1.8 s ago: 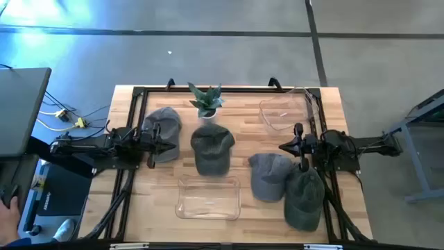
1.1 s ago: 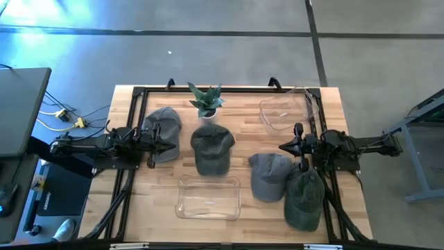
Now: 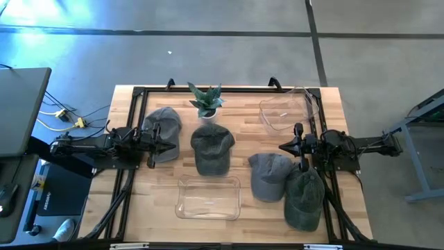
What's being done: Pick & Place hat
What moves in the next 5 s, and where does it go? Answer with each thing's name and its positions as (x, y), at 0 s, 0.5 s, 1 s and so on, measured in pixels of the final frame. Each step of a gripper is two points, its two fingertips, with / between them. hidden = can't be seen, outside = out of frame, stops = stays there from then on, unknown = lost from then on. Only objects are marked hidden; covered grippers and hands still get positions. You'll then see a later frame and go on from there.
blue-gray baseball cap: (270, 176) (270, 176) (270, 176) (270, 176) (266, 180) (262, 185) (257, 190) (254, 174) (250, 160) (244, 158) (248, 169)
robot's left gripper: (176, 148)/(176, 148) (176, 145)/(176, 145) (176, 143)/(176, 143) (176, 143)/(176, 143) (176, 143)/(176, 143) (176, 143)/(176, 143) (176, 142)/(176, 142) (179, 139)/(179, 139) (203, 145)/(203, 145) (240, 141)/(240, 141) (254, 145)/(249, 158)
robot's right gripper: (279, 147)/(279, 147) (290, 137)/(290, 137) (272, 142)/(272, 142) (284, 150)/(286, 144) (279, 165)/(285, 158) (275, 177)/(278, 172) (271, 180)/(271, 175) (262, 180)/(261, 178) (255, 156)/(254, 156) (251, 156)/(251, 156) (253, 165)/(252, 165)

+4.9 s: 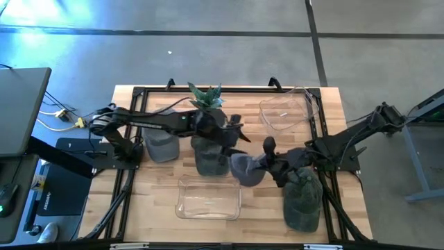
blue-gray baseball cap: (248, 169) (249, 171) (251, 172) (252, 175) (253, 178) (253, 178) (253, 179) (254, 180) (253, 179) (250, 177) (248, 176)
robot's left gripper: (251, 143)/(248, 154) (250, 161)/(242, 172) (244, 176)/(241, 180) (241, 173)/(241, 174) (244, 173)/(244, 173) (239, 179)/(239, 179) (241, 181)/(241, 181) (245, 171)/(245, 171) (243, 168)/(243, 168) (243, 176)/(241, 179) (250, 173)/(243, 184)
robot's right gripper: (253, 166)/(253, 165) (254, 164)/(253, 164) (256, 167)/(256, 167) (266, 181)/(264, 179) (267, 186)/(259, 174) (282, 195)/(275, 190) (271, 188)/(268, 185) (272, 198)/(261, 187) (265, 192)/(259, 185) (258, 182)/(258, 181) (256, 175)/(256, 175)

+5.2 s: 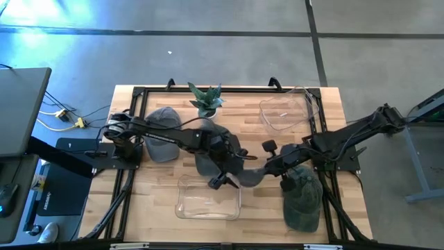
blue-gray baseball cap: (250, 176) (257, 183) (257, 181) (252, 176) (241, 172) (223, 190) (216, 194) (209, 198) (207, 200) (207, 197) (207, 195)
robot's left gripper: (245, 180)/(238, 189) (244, 183)/(244, 183) (244, 182)/(244, 182) (238, 180)/(238, 180) (229, 170)/(229, 170) (206, 194)/(206, 194) (192, 202)/(192, 202) (192, 199)/(192, 199) (197, 193)/(197, 193) (198, 186)/(198, 186) (199, 181)/(199, 181)
robot's right gripper: (260, 174)/(260, 174) (268, 183)/(268, 182) (274, 187)/(268, 178) (266, 184)/(266, 183) (252, 164)/(252, 164) (232, 186)/(232, 186) (221, 199)/(221, 198) (217, 204)/(217, 204) (221, 204)/(220, 201) (223, 190)/(220, 182) (224, 187)/(222, 180)

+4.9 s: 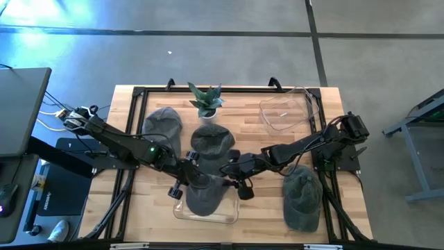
blue-gray baseball cap: (207, 194) (208, 199) (209, 204) (211, 206) (213, 208) (213, 208) (212, 207) (209, 203) (207, 199) stops
robot's left gripper: (199, 181)/(199, 181) (198, 187)/(194, 194) (196, 195)/(189, 202) (204, 199)/(197, 207) (210, 205)/(204, 212) (196, 221)/(187, 226) (203, 210)/(196, 217) (201, 198)/(195, 206) (197, 192)/(193, 201) (199, 184)/(195, 191) (198, 167)/(194, 174)
robot's right gripper: (223, 185)/(221, 178) (228, 195)/(225, 189) (234, 202)/(228, 194) (229, 210)/(222, 202) (228, 211)/(227, 211) (227, 206)/(227, 206) (232, 213)/(224, 204) (229, 208)/(221, 198) (228, 195)/(221, 185) (233, 197)/(226, 188) (235, 196)/(229, 186)

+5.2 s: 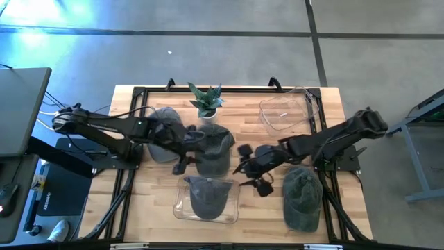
dark green baseball cap: (302, 198) (302, 198) (302, 197) (302, 200) (298, 212) (296, 215) (283, 200) (276, 192) (270, 185) (270, 188) (270, 184)
robot's left gripper: (205, 153)/(203, 162) (210, 135)/(213, 143) (235, 144)/(235, 154) (250, 152)/(249, 162) (250, 157)/(248, 167) (251, 160)/(248, 170) (270, 161)/(267, 171) (281, 165)/(277, 173) (276, 175)/(271, 181) (276, 174)/(271, 181) (279, 172)/(275, 180)
robot's right gripper: (239, 186)/(234, 175) (271, 170)/(270, 159) (300, 170)/(302, 160) (307, 184)/(308, 172) (300, 198)/(301, 192) (304, 209)/(304, 208) (290, 187)/(289, 186) (282, 180)/(281, 179) (281, 178)/(280, 176) stops

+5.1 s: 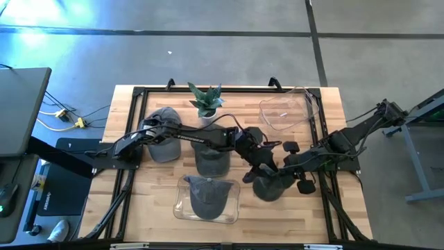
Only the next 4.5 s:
dark green baseball cap: (271, 183) (271, 181) (269, 185) (272, 184) (273, 183) (268, 184) (270, 185) (273, 186) (273, 190) (273, 194)
robot's left gripper: (279, 173)/(274, 180) (276, 172)/(273, 178) (266, 185)/(266, 185) (265, 183)/(265, 183) (258, 184)/(258, 184) (266, 178)/(266, 178) (269, 180)/(266, 182) (275, 174)/(266, 184) (277, 175)/(268, 186) (271, 185)/(260, 193)
robot's right gripper: (280, 176)/(279, 174) (280, 181)/(279, 178) (282, 182)/(280, 179) (287, 192)/(282, 182) (299, 202)/(294, 195) (288, 194)/(284, 186) (283, 188)/(282, 187) (284, 190)/(284, 190) (284, 194)/(284, 194) (285, 195)/(284, 195)

